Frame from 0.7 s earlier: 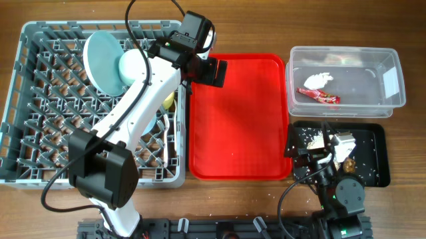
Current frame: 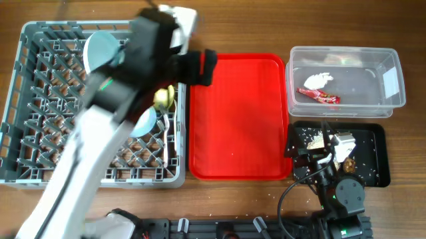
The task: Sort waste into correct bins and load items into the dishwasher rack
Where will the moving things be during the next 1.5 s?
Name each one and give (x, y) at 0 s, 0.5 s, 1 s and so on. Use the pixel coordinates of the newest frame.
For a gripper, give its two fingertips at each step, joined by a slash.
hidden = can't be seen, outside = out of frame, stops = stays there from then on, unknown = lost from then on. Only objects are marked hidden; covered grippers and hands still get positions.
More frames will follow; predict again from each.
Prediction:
robot's left gripper: (175, 48)/(214, 58) (71, 174)/(117, 182) (114, 122)/(142, 120) (104, 129)/(137, 122)

